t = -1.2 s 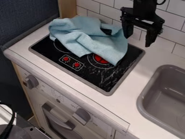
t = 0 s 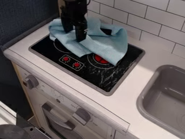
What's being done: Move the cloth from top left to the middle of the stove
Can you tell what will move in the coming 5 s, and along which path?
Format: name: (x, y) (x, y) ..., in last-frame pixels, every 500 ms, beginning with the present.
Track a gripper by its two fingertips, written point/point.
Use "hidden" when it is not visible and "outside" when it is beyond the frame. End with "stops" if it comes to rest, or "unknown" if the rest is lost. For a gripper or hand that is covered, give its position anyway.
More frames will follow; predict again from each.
light blue cloth: (90, 38) (89, 38) (87, 37) (80, 45) (72, 52) (74, 53) (74, 55) (76, 58) (79, 58) (78, 53) (76, 46)
black robot gripper: (67, 32)/(81, 41) (65, 41)/(77, 50) (66, 44)/(72, 50) (58, 45)/(64, 51) (51, 46)/(56, 51) (53, 53)/(62, 58) (54, 52)/(75, 57) (65, 52)/(87, 55) (65, 47)/(85, 56) (54, 36)/(73, 45) (36, 21)/(54, 27)

